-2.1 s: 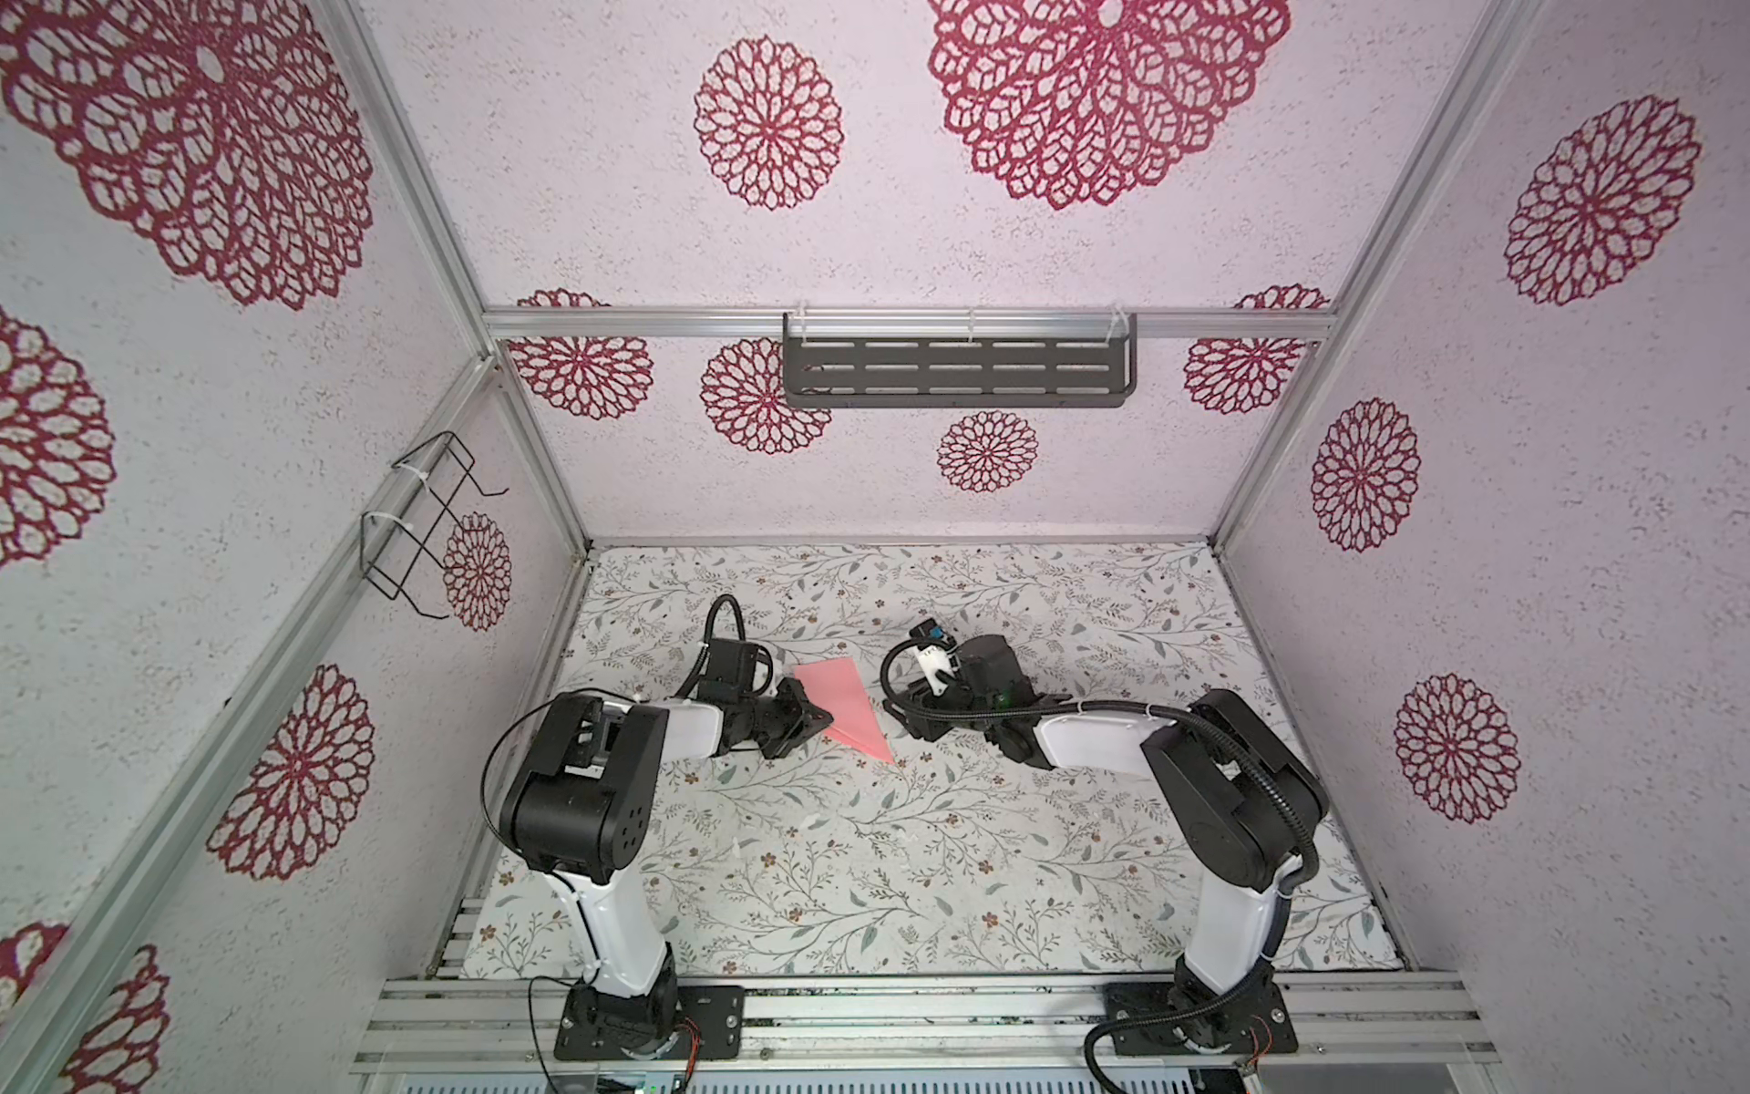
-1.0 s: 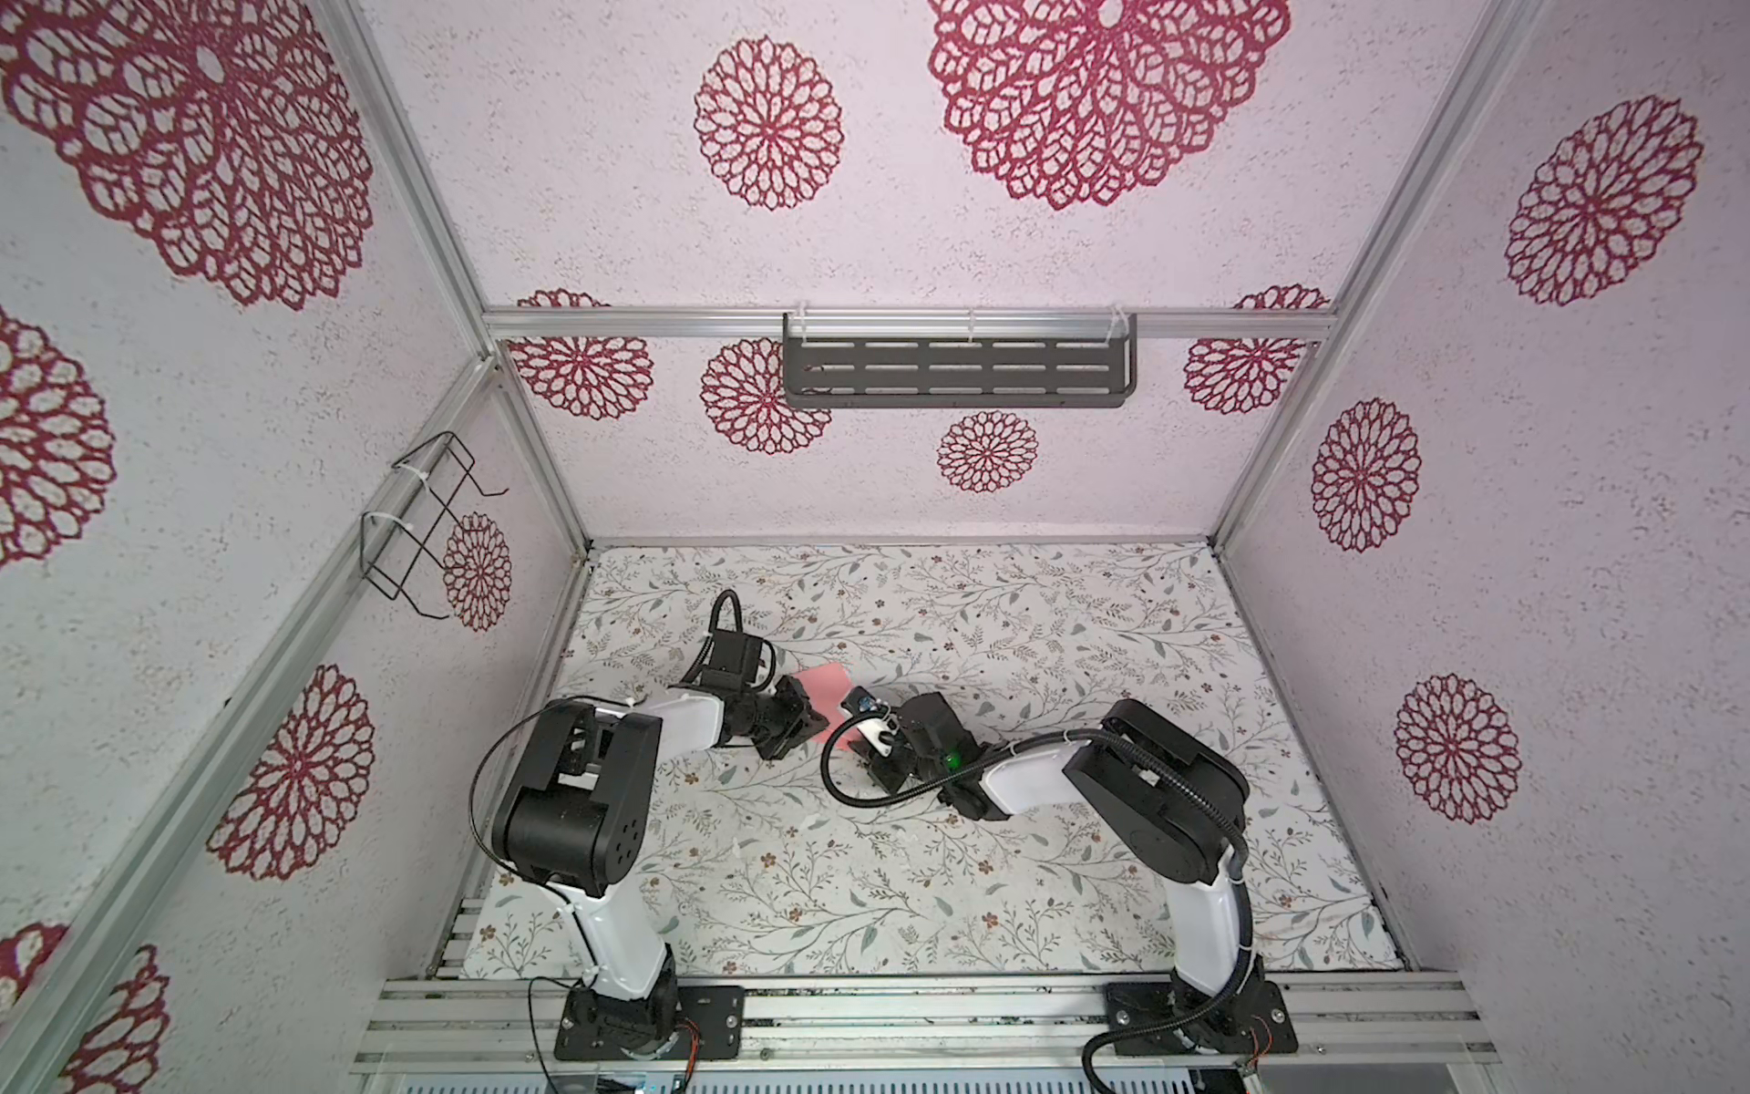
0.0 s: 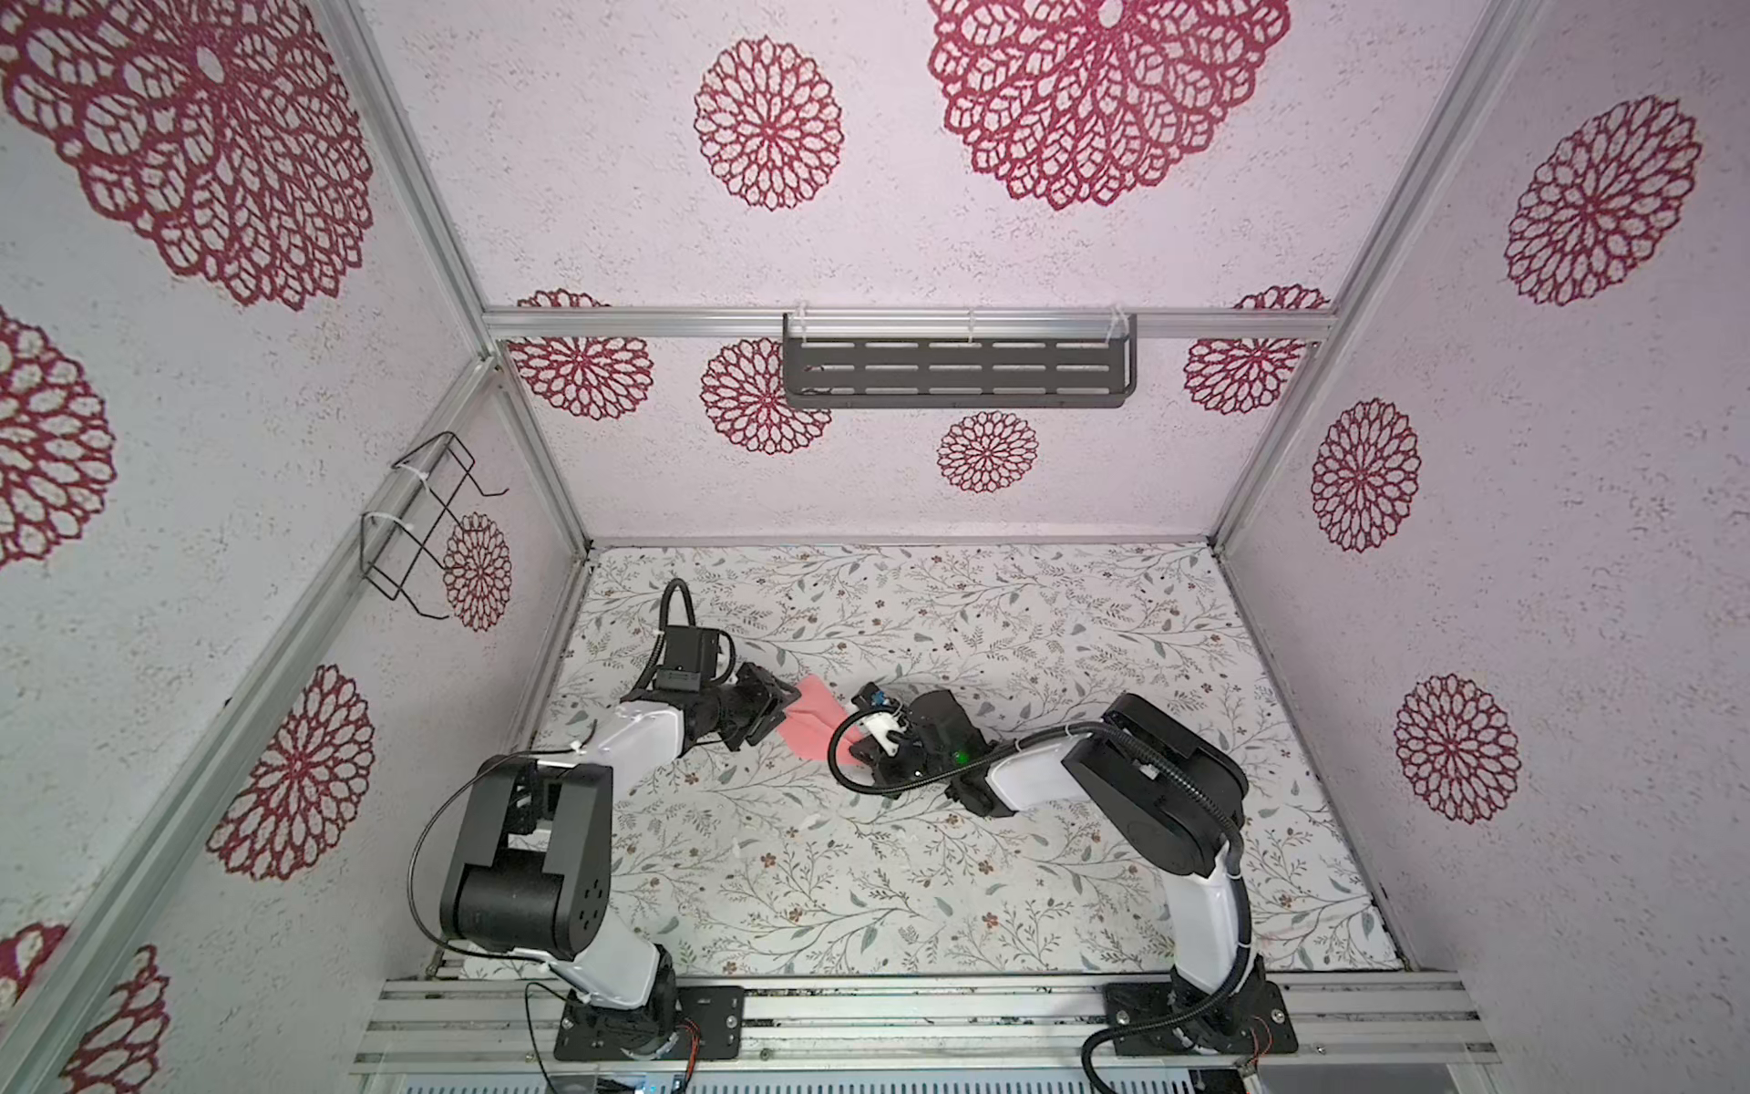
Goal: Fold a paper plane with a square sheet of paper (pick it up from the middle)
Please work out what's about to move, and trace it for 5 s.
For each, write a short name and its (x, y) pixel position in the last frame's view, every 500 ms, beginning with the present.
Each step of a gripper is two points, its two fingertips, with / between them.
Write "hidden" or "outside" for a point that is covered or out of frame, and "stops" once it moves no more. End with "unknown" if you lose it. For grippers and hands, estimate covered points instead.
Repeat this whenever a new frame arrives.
robot's left gripper: (787, 715)/(801, 694) (806, 726)/(817, 711) (810, 740)/(825, 720) (809, 742)/(826, 723) (805, 744)/(825, 725) (803, 746)/(820, 731) stops

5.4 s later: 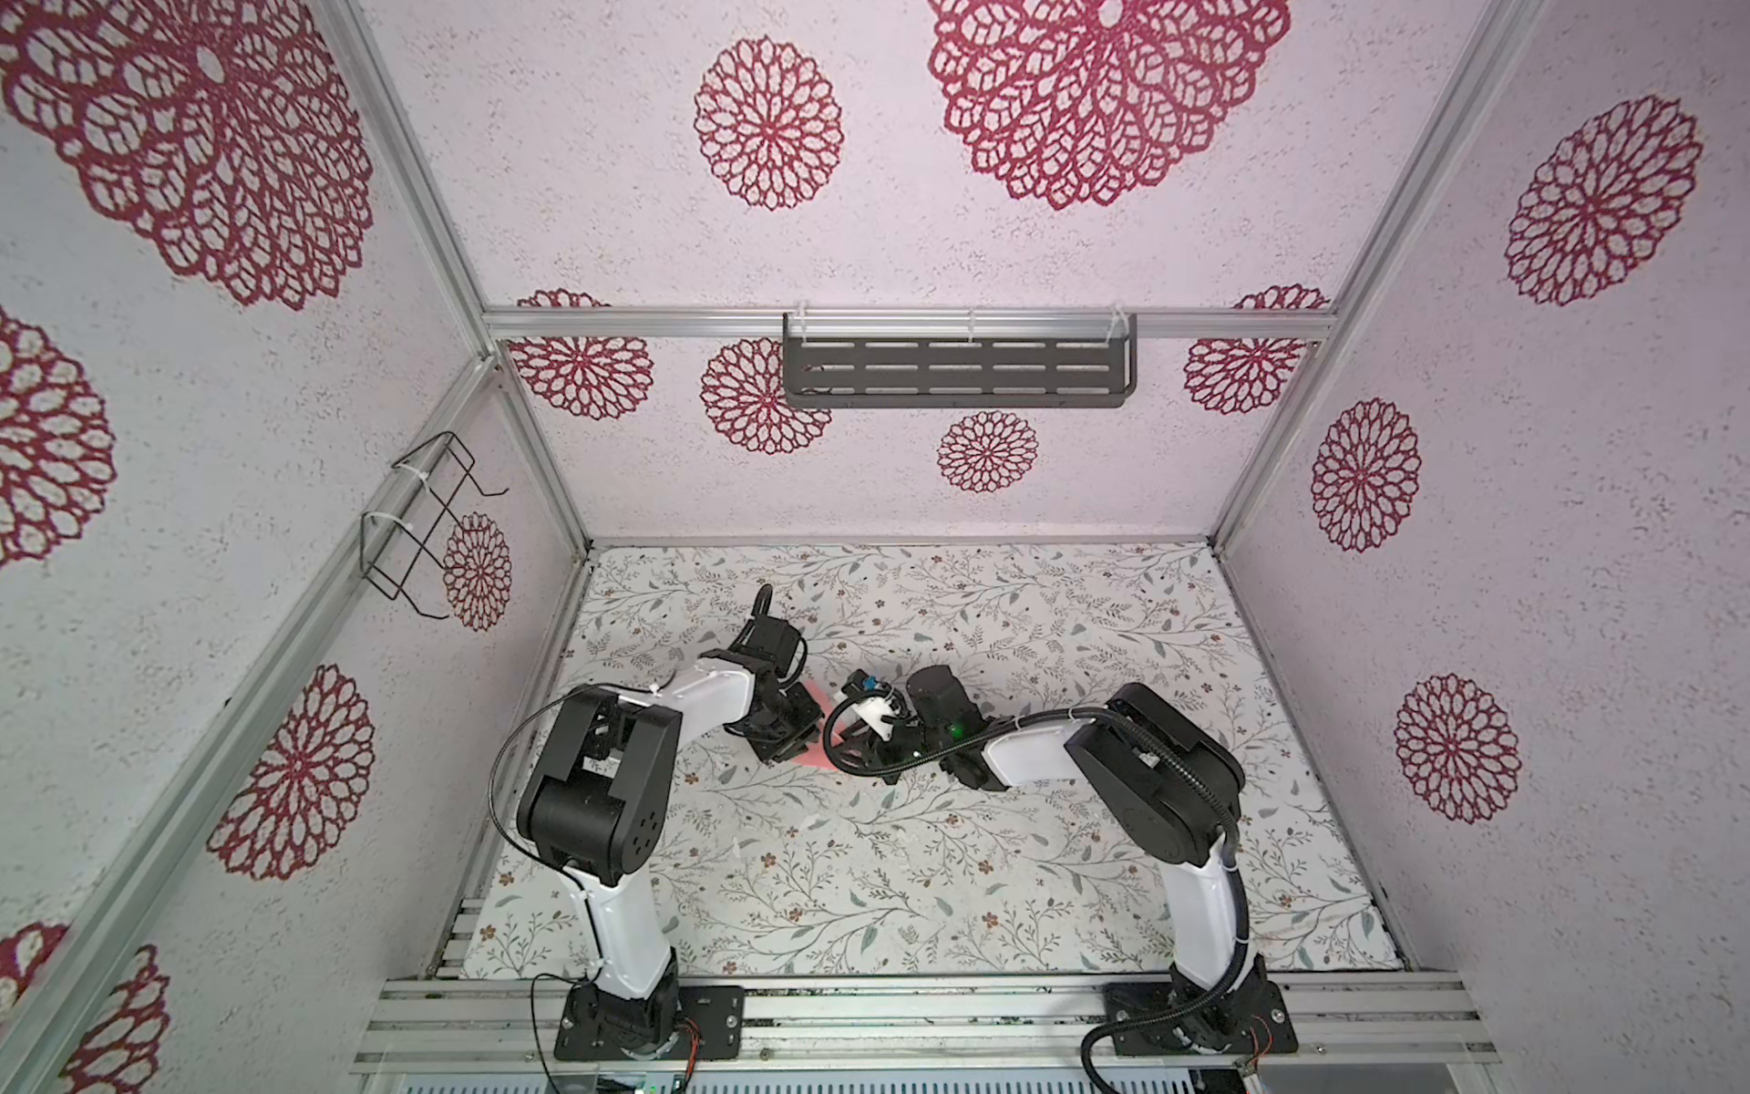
pink folded paper: (823, 730) (815, 741) (804, 752) (845, 740) (880, 729) stops
robot's left gripper: (806, 749)/(816, 741) (796, 748)/(810, 737) (780, 767)/(795, 752) (787, 752)/(802, 735) (834, 714)/(849, 699) (863, 732)/(877, 719) (868, 736)/(882, 723) stops
robot's right gripper: (834, 751)/(842, 737) (837, 754)/(838, 752) (827, 764)/(828, 763) (832, 766)/(833, 765) (915, 743)/(916, 742) (898, 760)/(899, 760) stops

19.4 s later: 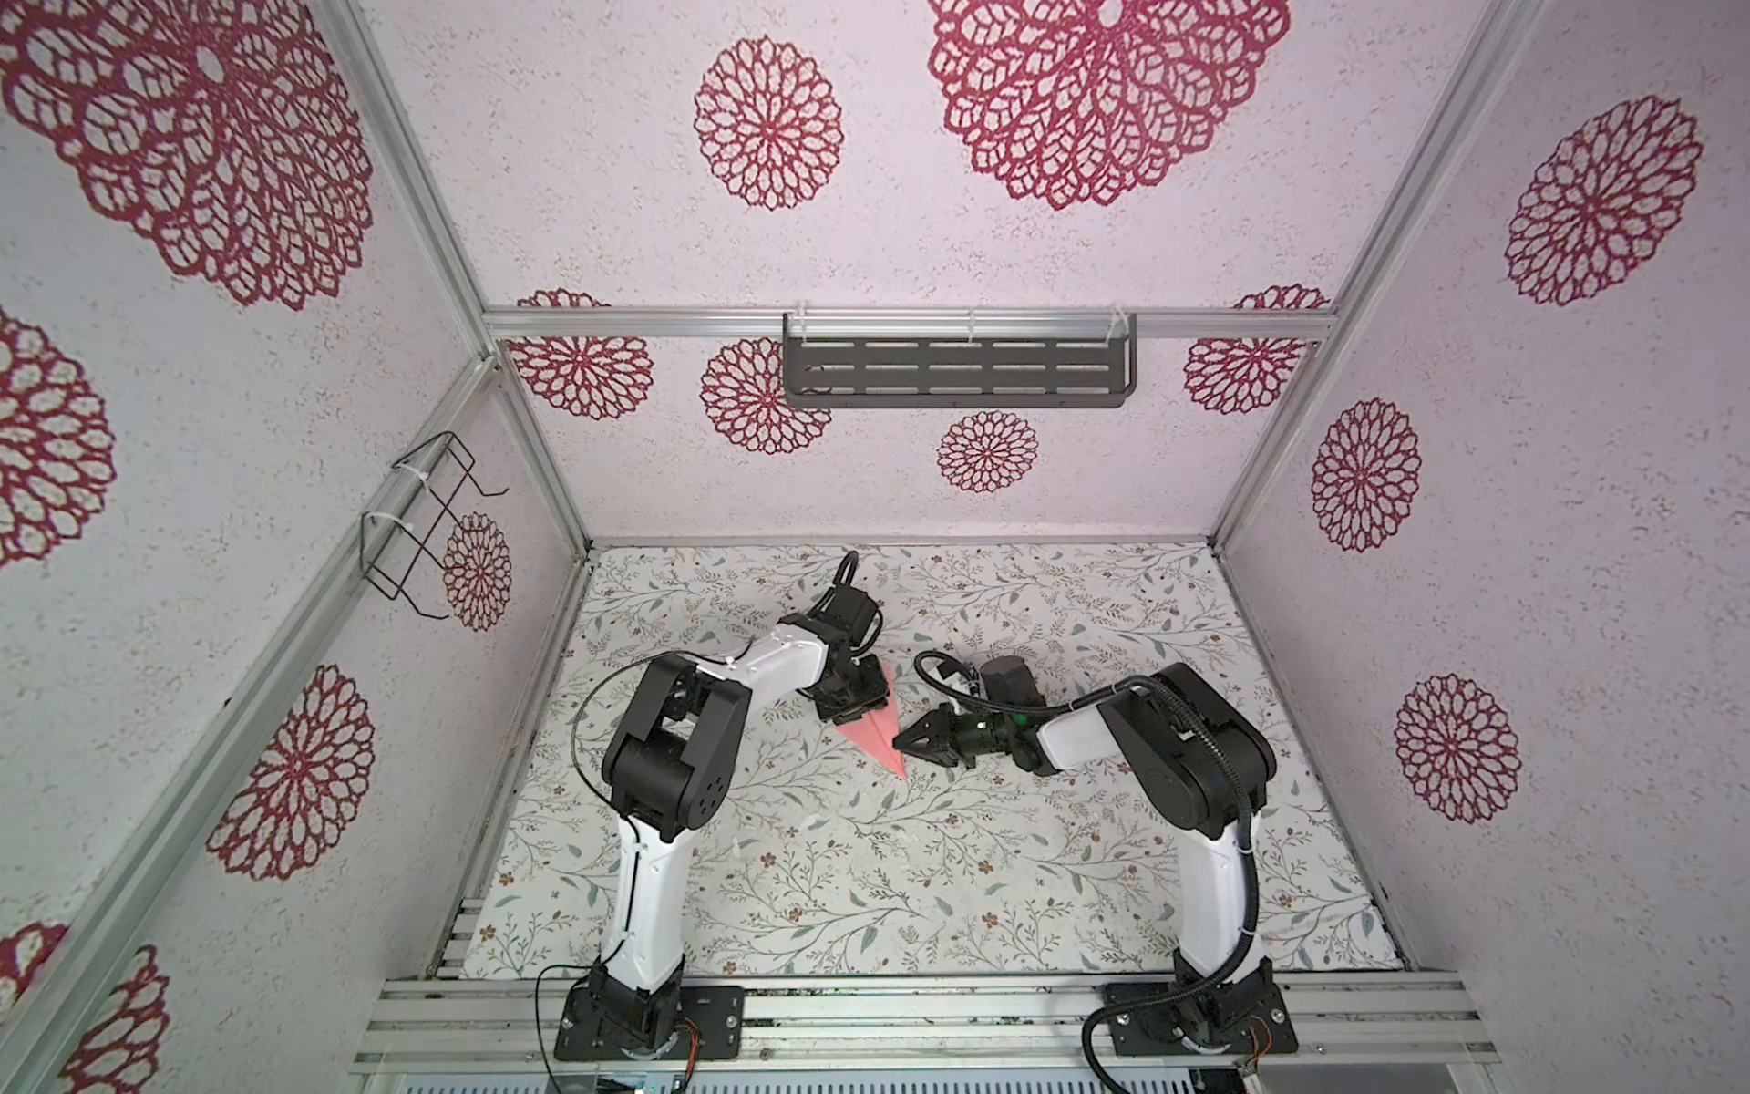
robot's left gripper: (857, 718)/(879, 709) (855, 723)/(877, 716) (855, 725)/(877, 717) (856, 725)/(877, 717) (856, 725)/(877, 717) (858, 715)/(879, 708) (843, 673)/(858, 663) (883, 705)/(890, 701) (882, 714)/(889, 709) stops
robot's right gripper: (894, 743)/(899, 746) (914, 726)/(919, 729) (883, 748)/(886, 749) (892, 749)/(895, 750) (897, 747)/(900, 748) (898, 748)/(901, 749) (898, 748)/(901, 749) (899, 748)/(902, 749) (899, 749)/(902, 749) (900, 749)/(902, 750) (919, 776)/(922, 776)

